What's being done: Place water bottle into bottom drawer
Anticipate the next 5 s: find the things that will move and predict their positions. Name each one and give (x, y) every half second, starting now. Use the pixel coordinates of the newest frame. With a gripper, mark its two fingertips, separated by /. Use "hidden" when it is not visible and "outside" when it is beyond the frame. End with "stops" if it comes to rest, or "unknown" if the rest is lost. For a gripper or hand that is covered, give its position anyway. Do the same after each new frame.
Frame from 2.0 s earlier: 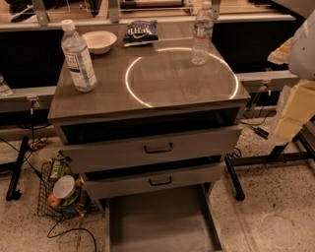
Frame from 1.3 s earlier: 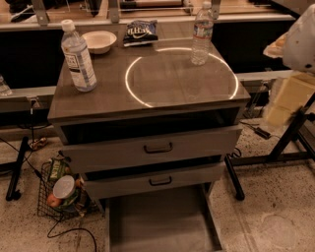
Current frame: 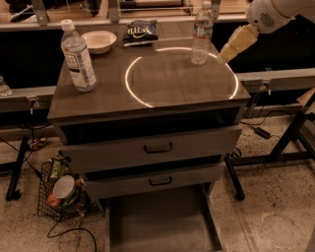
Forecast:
clear water bottle with red label: (202, 34) (202, 34) (202, 34) (202, 34) (202, 34) (202, 33) (204, 32) (223, 28) (247, 27) (239, 37) (238, 43)
robot gripper with yellow fingers: (220, 60)/(235, 26) (209, 54)/(225, 23) (198, 49)/(214, 21) (190, 43)/(205, 19) (186, 38)/(199, 17) (191, 32)/(197, 23) (194, 30)/(201, 21) (211, 27)/(219, 16) (233, 26)/(241, 12) (225, 36)/(233, 23) (225, 40)/(233, 27)

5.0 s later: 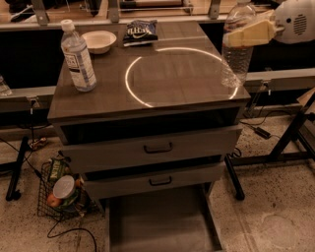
clear water bottle with red label: (238, 43) (239, 75) (240, 106) (218, 122) (198, 143) (184, 164) (183, 181) (183, 182) (190, 195) (200, 209) (204, 216)
robot gripper with yellow fingers: (225, 40)/(233, 27) (226, 73)/(234, 57) (227, 106)/(235, 88) (207, 123)/(213, 106) (188, 143)/(193, 128) (174, 165)/(180, 149) (174, 181)/(179, 166) (174, 183)/(179, 167) (182, 196)/(187, 181) (191, 211)/(195, 196) (196, 218)/(199, 203)

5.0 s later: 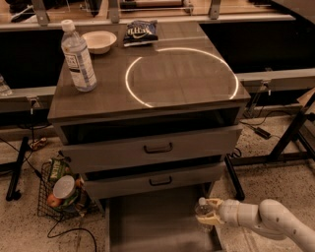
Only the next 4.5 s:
clear water bottle with red label: (204, 216) (202, 217) (197, 218) (192, 217) (190, 216) (192, 218) (195, 220) (197, 226) (195, 225) (194, 224)
robot gripper with yellow fingers: (196, 218)/(199, 203) (194, 219)/(198, 205) (190, 220)/(192, 206) (185, 219)/(188, 206) (183, 220)/(186, 206) (185, 224)/(192, 205) (188, 228)/(197, 204) (197, 239)/(212, 199) (206, 233)/(224, 192) (212, 229)/(232, 188)

